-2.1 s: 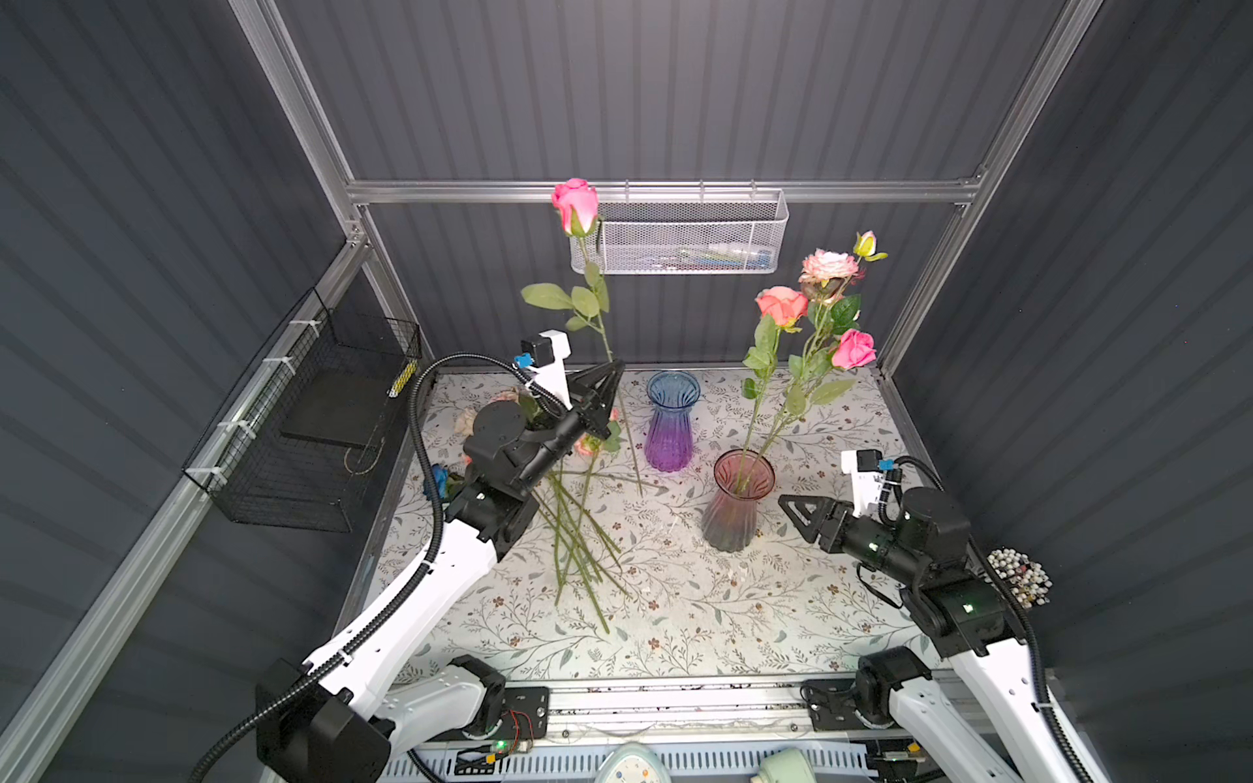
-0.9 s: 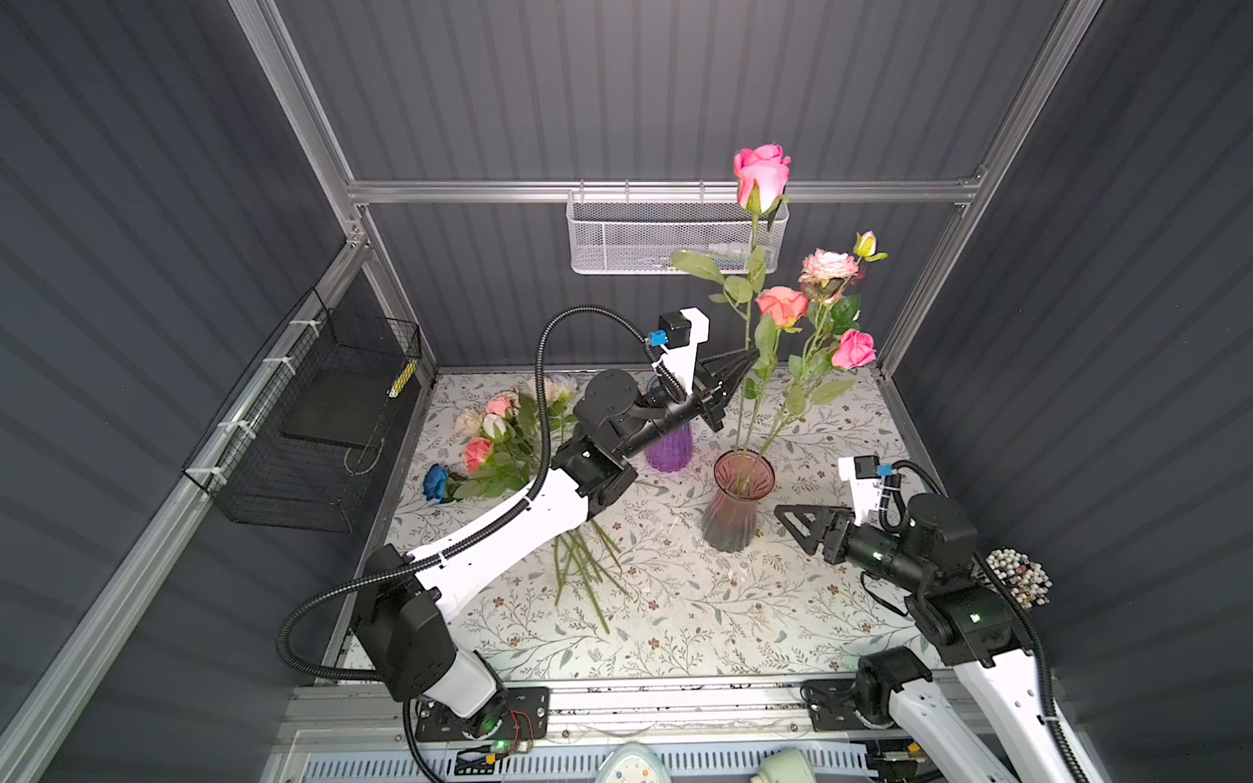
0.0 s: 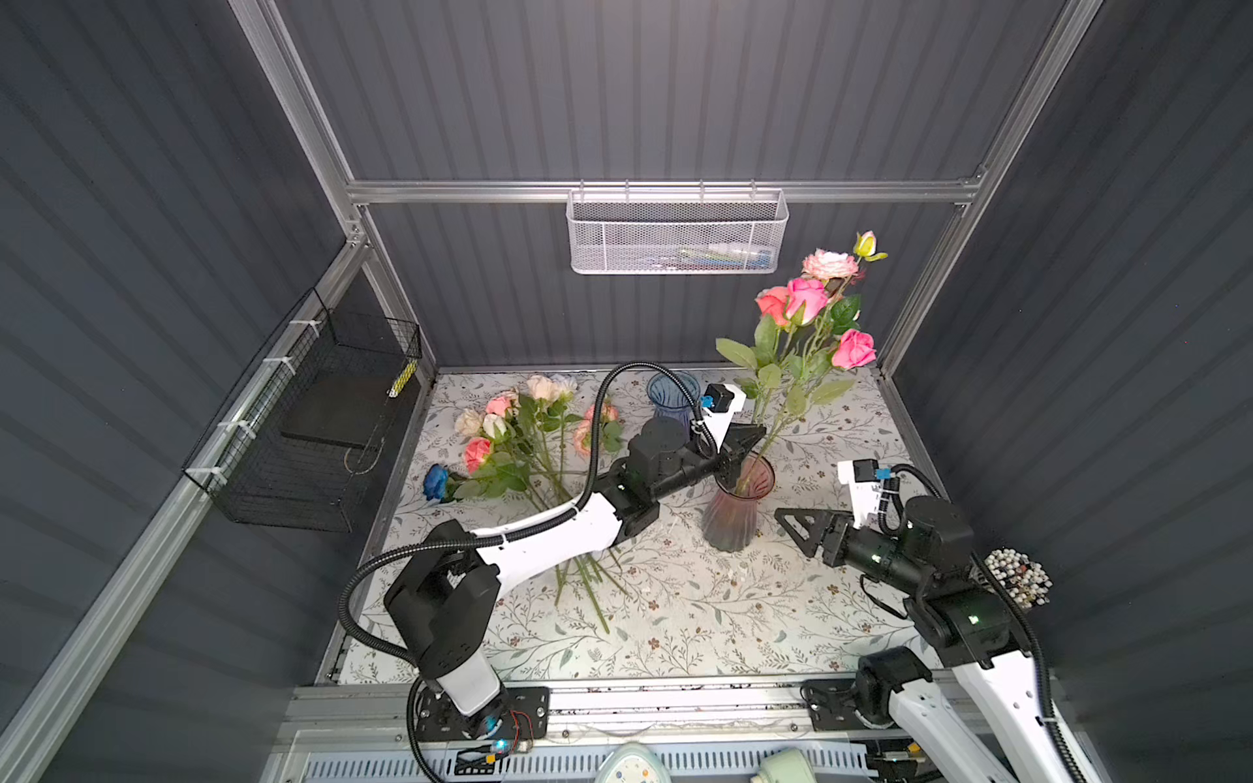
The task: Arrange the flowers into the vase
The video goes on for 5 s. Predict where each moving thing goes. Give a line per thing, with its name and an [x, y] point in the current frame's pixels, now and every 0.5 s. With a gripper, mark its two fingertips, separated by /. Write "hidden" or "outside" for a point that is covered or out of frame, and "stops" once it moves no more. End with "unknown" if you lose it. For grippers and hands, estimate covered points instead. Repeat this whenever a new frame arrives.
peach flower spray with yellow bud: [591, 470] [591, 470] [591, 470] [591, 470] [594, 459] [611, 419] [637, 381] [663, 364] [722, 374] [743, 381] [739, 380]
robot's left gripper: [763, 428]/[765, 430] [752, 429]/[767, 442] [678, 410]/[712, 429] [571, 473]/[593, 471] [589, 488]/[593, 488] [610, 429]/[613, 429] [646, 404]/[648, 404] [656, 391]/[658, 391] [714, 429]/[715, 432] [723, 437]/[725, 440] [722, 435]/[725, 438]
robot's right gripper: [776, 513]/[794, 513] [776, 512]/[794, 513] [782, 507]/[799, 506] [778, 506]/[793, 506] [776, 505]/[792, 506] [776, 502]/[792, 503] [778, 497]/[793, 498] [781, 493]/[796, 493] [783, 456]/[795, 449] [721, 414]/[732, 411] [708, 417]/[712, 415]

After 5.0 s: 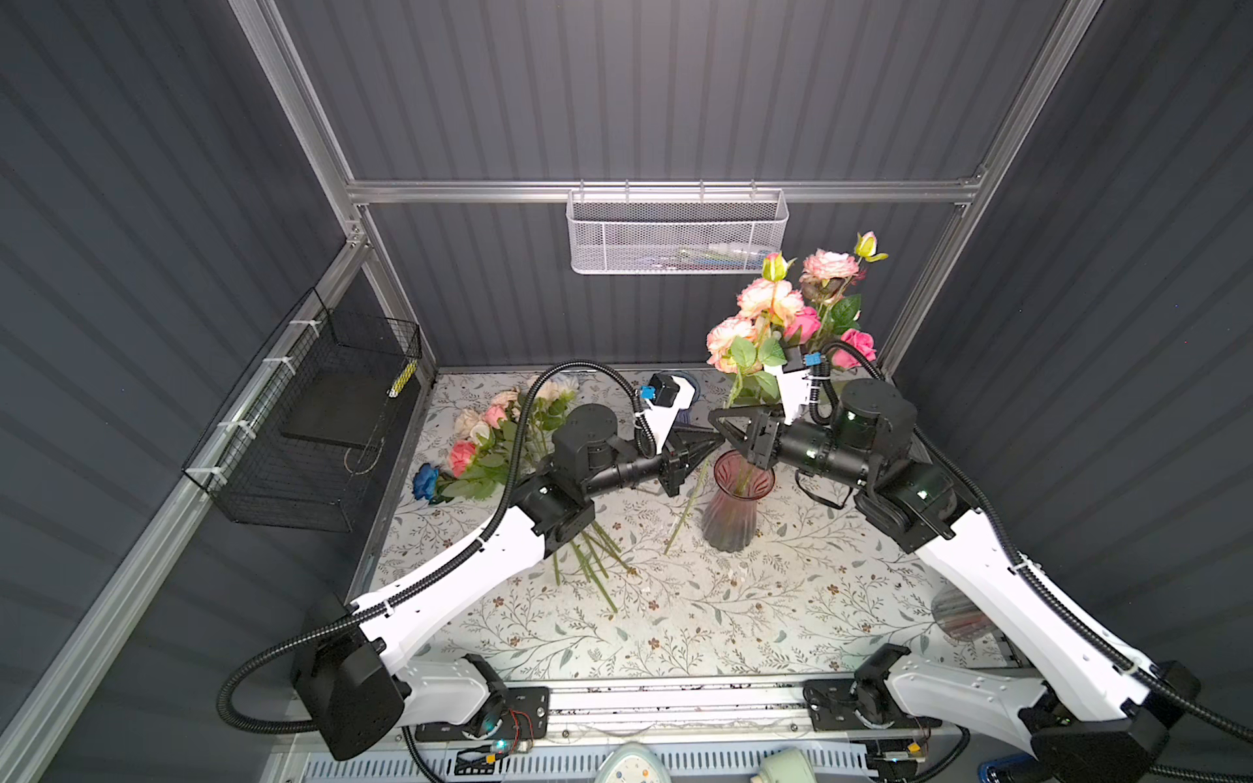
peach flower spray with yellow bud: [740, 380] [749, 366] [803, 319] [834, 314] [793, 373] [758, 401] [746, 401] stops
robot's left gripper: [722, 435]/[725, 438] [708, 427]/[726, 446] [624, 430]/[657, 456] [602, 437]/[638, 457] [608, 439]/[643, 458] [609, 440]/[645, 459] [614, 442]/[650, 461] [566, 432]/[616, 436] [532, 454]/[559, 446] [539, 438]/[552, 434] [546, 444]/[551, 443]
robot's right gripper: [708, 417]/[712, 415] [710, 412]/[712, 411] [762, 361]/[766, 359] [796, 345]/[803, 342] [771, 415]/[777, 413] [751, 448]/[759, 445] [747, 454]/[758, 449] [778, 438]/[801, 428] [780, 446]/[799, 437] [765, 467]/[783, 459] [766, 468]/[784, 461]

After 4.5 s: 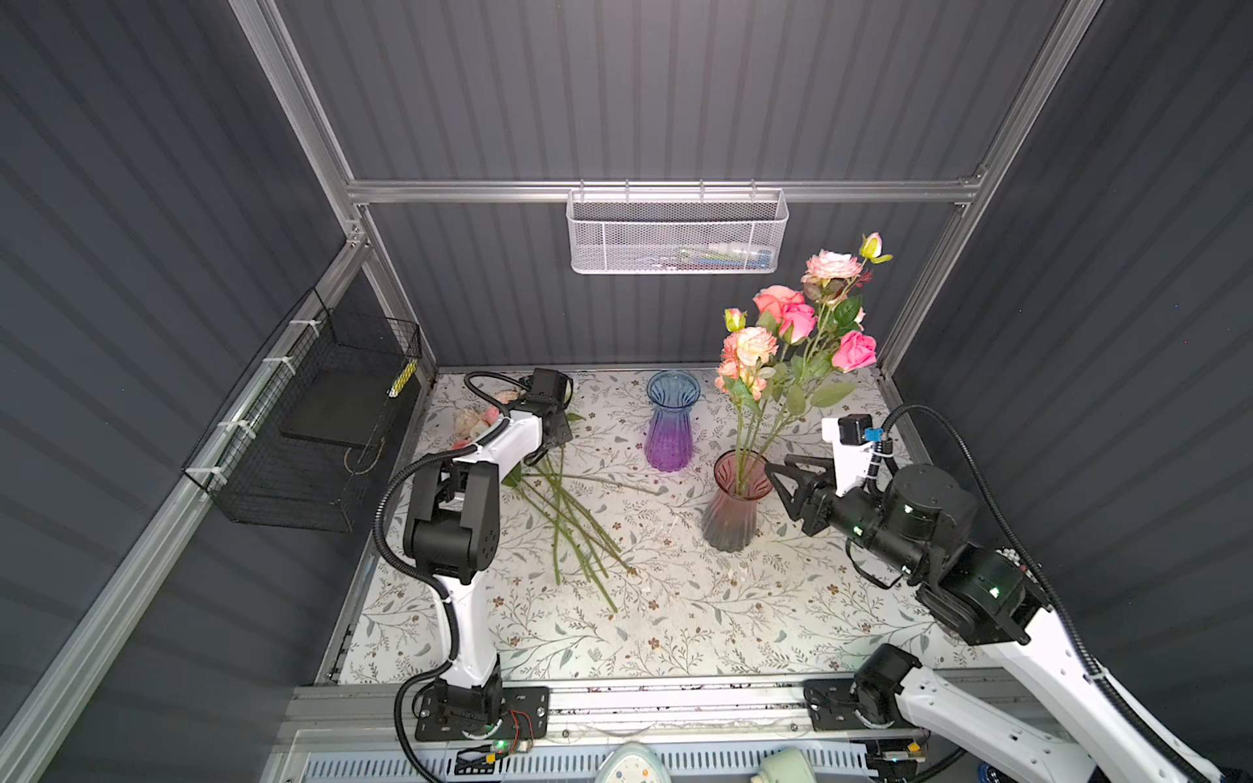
cream-white single rose: [552, 464] [559, 443] [566, 423] [584, 395] [621, 381] [675, 376] [675, 383] [673, 397] [685, 376] [731, 371] [777, 366]
robot's left gripper: [539, 438]/[552, 434] [546, 444]/[551, 443] [555, 421]/[557, 421] [564, 378]/[566, 377] [624, 371]/[626, 371] [679, 384]/[681, 386] [679, 396]/[680, 398] [677, 401]/[679, 403] [616, 391]/[653, 414] [557, 426]/[605, 436] [550, 430]/[600, 438]
robot's right gripper: [765, 467]/[783, 459] [766, 468]/[784, 461] [767, 469]/[785, 461] [767, 470]/[786, 461] [739, 468]/[757, 456] [691, 469]/[709, 457] [669, 450]/[678, 444] [661, 448]/[664, 446] [669, 433]/[672, 432] [763, 357]/[769, 354] [771, 370]/[777, 367]

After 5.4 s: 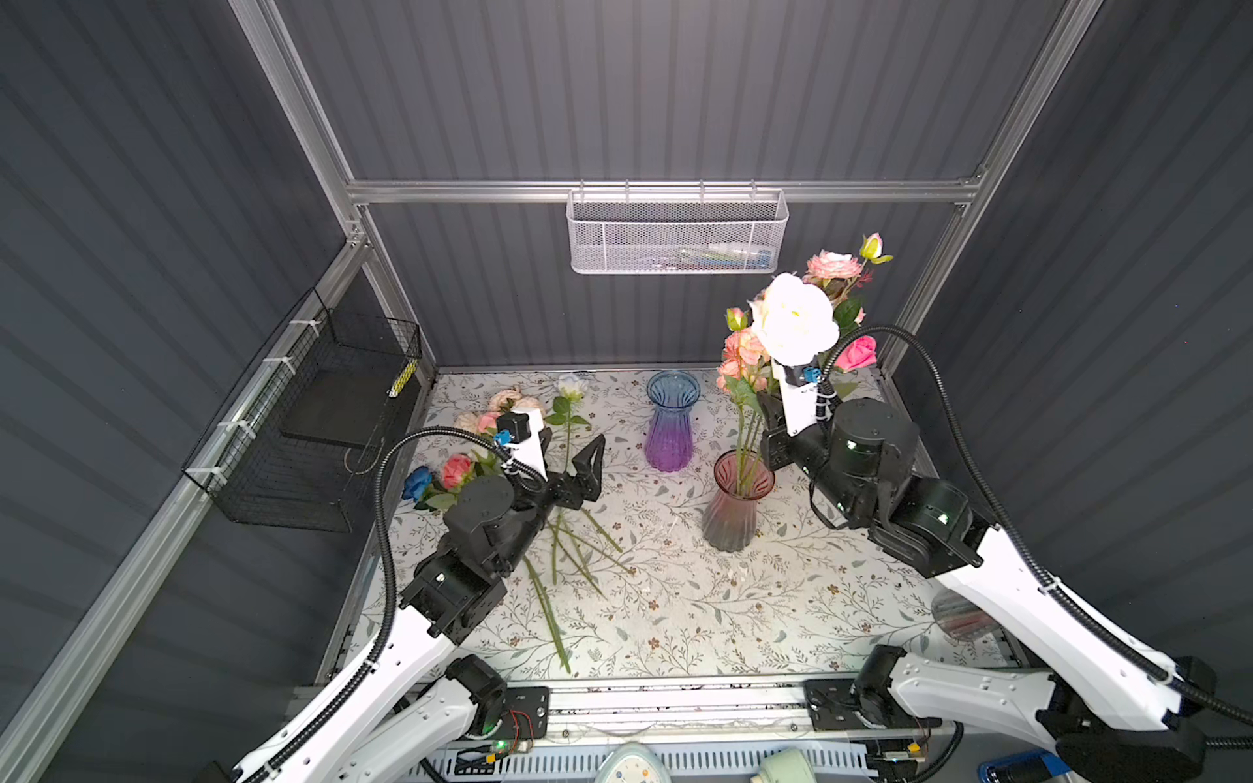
cream-white single rose: [769, 386] [735, 390] [700, 394] stops
cream two-bloom flower spray: [544, 466] [544, 466] [544, 466] [544, 466] [544, 466] [544, 466] [544, 466] [546, 454] [556, 408] [584, 336] [670, 335]
robot's left gripper: [554, 431]/[603, 439] [555, 432]/[604, 440] [555, 434]/[605, 442] [553, 437]/[603, 442] [536, 444]/[586, 439] [522, 468]/[545, 459] [544, 475]/[555, 472] [553, 461]/[555, 460] [567, 422]/[570, 421] [592, 409]/[595, 411] [670, 431]/[672, 433]
robot's right gripper: [757, 395]/[763, 392] [728, 428]/[738, 423] [728, 434]/[739, 429] [736, 433]/[755, 425] [787, 439]/[814, 433] [727, 463]/[747, 456] [736, 467]/[756, 459] [734, 469]/[754, 460] [731, 469]/[753, 458] [723, 454]/[747, 440] [685, 434]/[708, 416]

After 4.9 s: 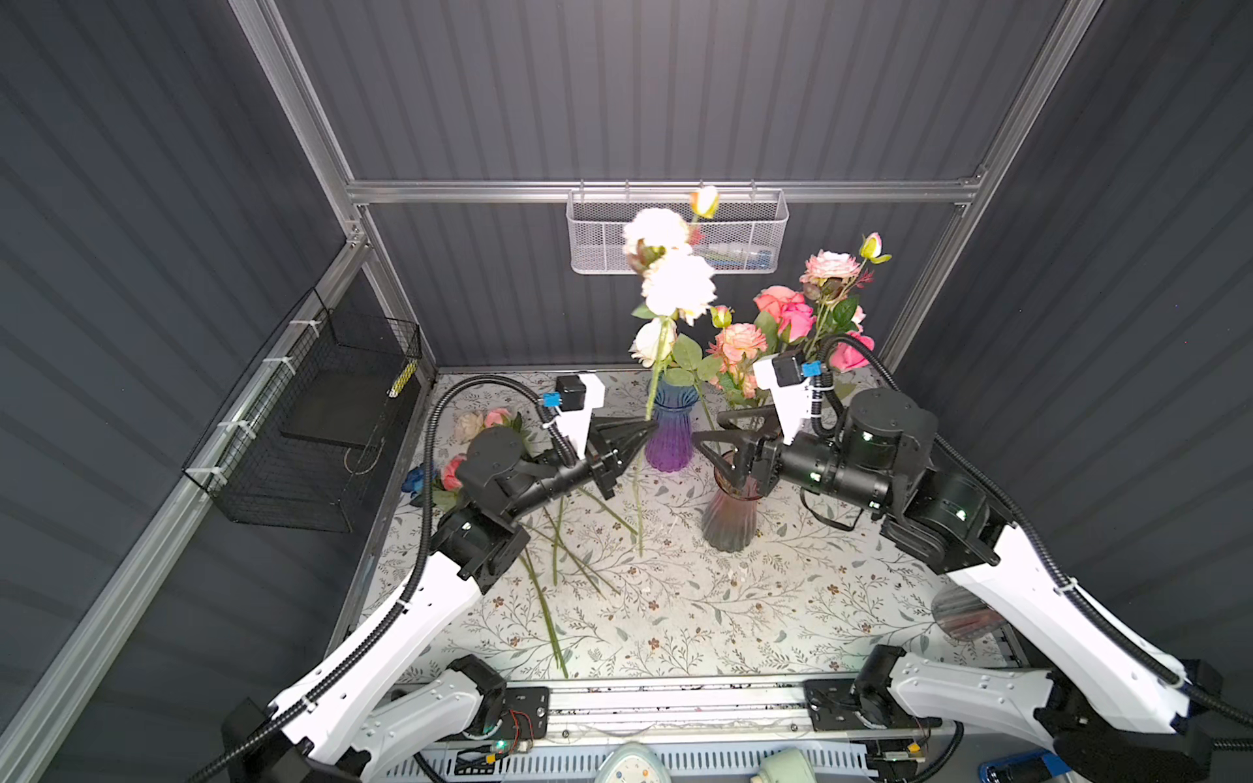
peach flower spray with yellow bud: [738, 397] [738, 397] [738, 397] [738, 397] [738, 397] [725, 398] [715, 399] stops
cream two-bloom flower spray: [664, 333] [709, 349] [731, 346] [858, 283] [803, 323] [752, 364] [730, 384] stops
pale pink flower spray with bud: [816, 343] [816, 343] [816, 343] [816, 343] [816, 343] [813, 341] [811, 341] [811, 341] [810, 341] [802, 338] [791, 334]
robot's left gripper: [656, 422]/[658, 425] [691, 444]/[693, 447] [659, 417]/[689, 447] [615, 422]/[654, 452] [613, 432]/[652, 461] [613, 435]/[652, 464] [605, 440]/[646, 462] [537, 465]/[587, 461] [517, 493]/[569, 479] [517, 500]/[568, 487] [517, 503]/[569, 490]
robot's right gripper: [692, 437]/[715, 418] [677, 411]/[681, 408] [689, 400]/[690, 399] [800, 350]/[802, 349] [763, 367]/[766, 366] [741, 425]/[755, 422] [767, 427]/[791, 422] [817, 457]/[843, 458] [769, 478]/[794, 483] [758, 477]/[778, 482] [755, 483]/[769, 487]

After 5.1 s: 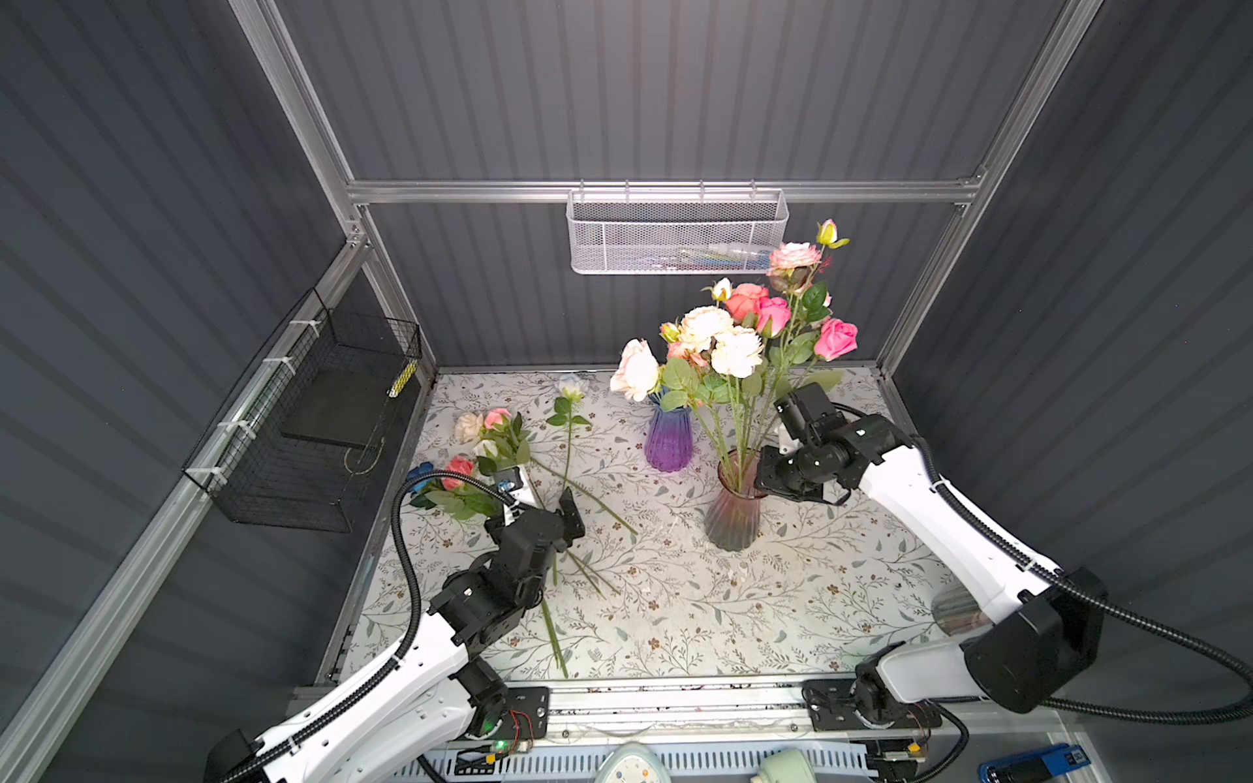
pink long-stem rose: [758, 384] [748, 386] [764, 358] [775, 332] stops
peach flower spray with yellow bud: [705, 405] [693, 417] [713, 380] [728, 346] [729, 336] stops
cream-white single rose: [677, 415] [675, 429] [693, 387] [705, 350] [705, 339] stops
cream two-bloom flower spray: [726, 386] [715, 393] [733, 360] [749, 331] stops
red smoky glass vase: [738, 499] [742, 497] [749, 466] [752, 438] stops
coral rose: [744, 374] [730, 378] [749, 347] [762, 320] stops
hot pink rose: [801, 393] [791, 388] [804, 361] [812, 337] stops
pale pink flower spray with bud: [789, 333] [769, 331] [791, 305] [805, 285] stops
robot's left gripper: [518, 504]/[569, 491] [519, 502]/[571, 489] [524, 494]/[577, 483] [528, 484]/[582, 475] [532, 482]/[586, 474] [543, 474]/[598, 467] [570, 446]/[622, 442] [622, 373]/[660, 368] [637, 398]/[663, 396] [649, 397]/[664, 396] [654, 404]/[661, 404]
robot's right gripper: [755, 485]/[768, 488] [761, 481]/[767, 483] [766, 456]/[771, 459] [774, 412]/[778, 415] [767, 408]/[774, 412] [759, 396]/[777, 405] [780, 402]/[804, 413] [808, 439]/[834, 450] stops

